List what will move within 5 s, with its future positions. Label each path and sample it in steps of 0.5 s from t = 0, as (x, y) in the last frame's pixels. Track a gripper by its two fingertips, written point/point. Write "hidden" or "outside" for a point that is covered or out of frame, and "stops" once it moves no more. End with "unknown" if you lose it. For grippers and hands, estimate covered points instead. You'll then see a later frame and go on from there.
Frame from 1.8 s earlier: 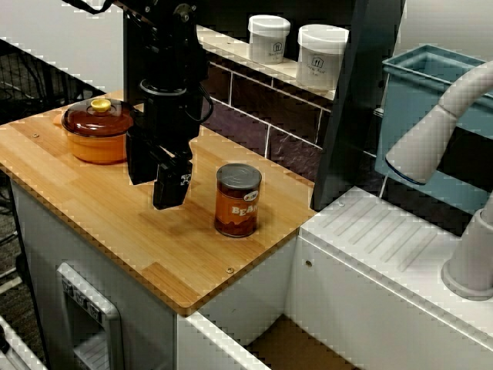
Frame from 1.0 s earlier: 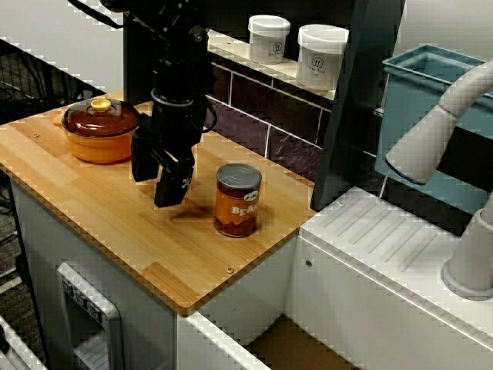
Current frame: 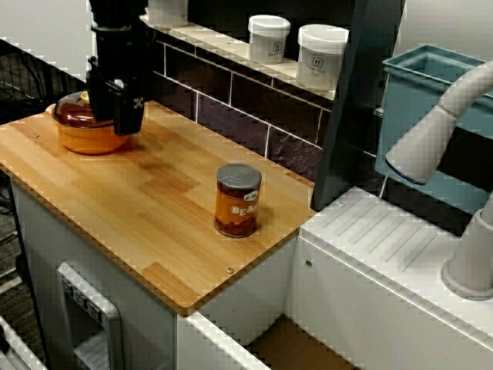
orange pot: (92, 126) (92, 126) (92, 126) (92, 126) (92, 126) (92, 126) (92, 126) (92, 126) (94, 129) (100, 134) (101, 135)
dark lid with yellow knob: (91, 109) (91, 109) (91, 109) (91, 109) (91, 109) (91, 109) (91, 109) (91, 110) (93, 113) (106, 104) (124, 114)
black robot gripper: (103, 119)/(126, 133) (95, 100)/(118, 113) (89, 89)/(112, 101) (87, 91)/(110, 102) (85, 93)/(107, 103) (85, 97)/(107, 107) (85, 101)/(104, 111) (85, 102)/(98, 109) (87, 104)/(96, 109) (98, 94)/(107, 99) (117, 104)/(126, 108)

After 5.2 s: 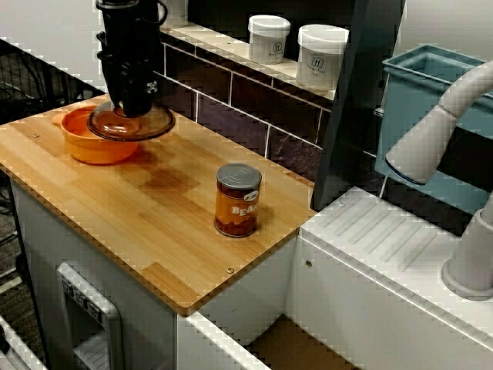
dark lid with yellow knob: (131, 121) (152, 148) (164, 182) (169, 194) stops
black robot gripper: (124, 110)/(134, 115) (144, 137)/(157, 144) (156, 172)/(169, 179) (152, 174)/(168, 184) (136, 155)/(158, 168) (121, 137)/(146, 152) (111, 119)/(125, 133) (98, 107)/(104, 120) (91, 116)/(92, 129) (89, 129)/(87, 146) (100, 150)/(99, 170)

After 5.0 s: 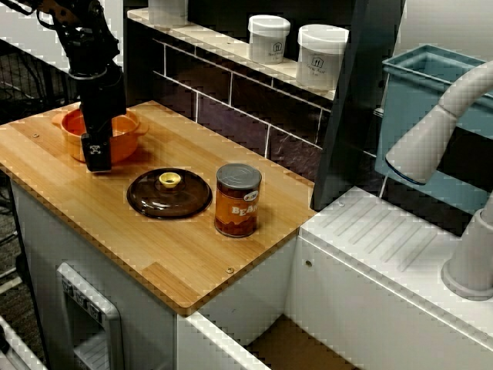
orange pot: (101, 135) (101, 131) (101, 113) (106, 77) (111, 50) (119, 28) (123, 20) (114, 31) (87, 47) (76, 55) (81, 60)
black robot gripper: (100, 150)/(99, 170) (96, 152)/(95, 163) (102, 128)/(101, 136) (110, 95)/(112, 101) (122, 68)/(125, 74) (136, 45)/(141, 49) (148, 34)/(154, 36) (144, 42)/(151, 43) (119, 59)/(127, 61) (109, 73)/(117, 74) (113, 82)/(120, 83)

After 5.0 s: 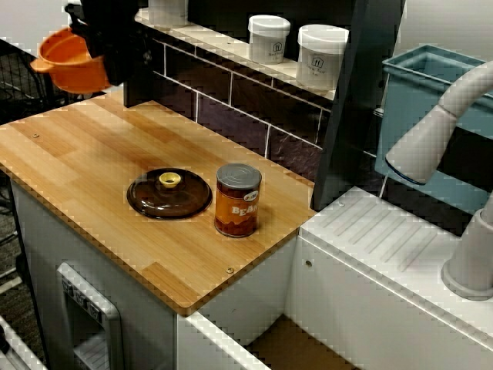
orange pot: (81, 60) (95, 90) (94, 105) (92, 117) (92, 124) (93, 130) stops
black robot gripper: (113, 82)/(120, 83) (124, 116)/(131, 117) (120, 130)/(128, 131) (115, 142)/(123, 142) (109, 136)/(126, 142) (102, 125)/(130, 138) (105, 114)/(136, 128) (124, 116)/(151, 134) (162, 119)/(186, 141) (205, 131)/(222, 155) (250, 148)/(257, 175)

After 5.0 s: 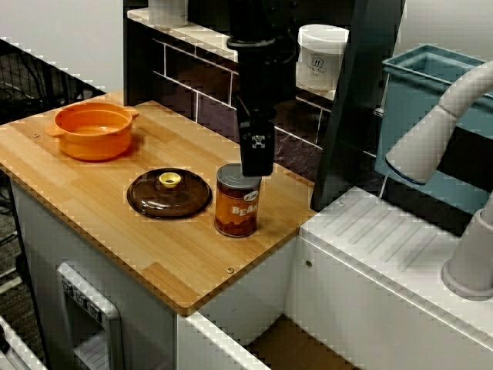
dark lid with yellow knob: (169, 193) (169, 193) (169, 193) (169, 193) (169, 193) (169, 193) (158, 185) (146, 177) (141, 173) stops
can of beans: (237, 200) (237, 200) (237, 200) (237, 200) (237, 200) (223, 199) (200, 190) (175, 177) (156, 176) (153, 190) (153, 190)
black robot gripper: (250, 148)/(257, 175) (256, 170)/(265, 197) (263, 188)/(272, 216) (277, 181)/(290, 207) (280, 187)/(293, 214) (254, 197)/(262, 224) (225, 194)/(226, 220) (198, 176)/(195, 200) (184, 162)/(182, 184) (185, 157)/(184, 179) (179, 135)/(182, 153)

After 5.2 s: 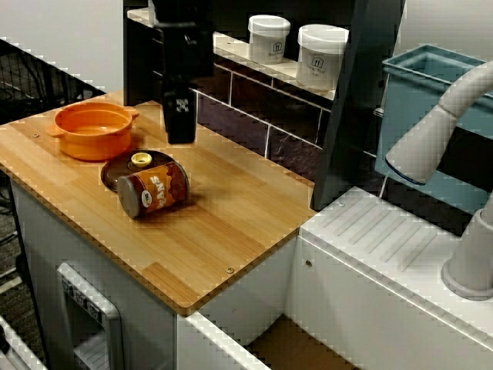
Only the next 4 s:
can of beans: (153, 190) (153, 190) (153, 190) (158, 193) (159, 194) (174, 208) (203, 233) (250, 285) (305, 368)
black robot gripper: (176, 126)/(181, 143) (128, 117)/(136, 133) (96, 150)/(116, 169) (103, 158)/(127, 178) (112, 158)/(138, 178) (126, 168)/(153, 190) (144, 189)/(172, 214) (164, 207)/(192, 236) (174, 214)/(203, 244)

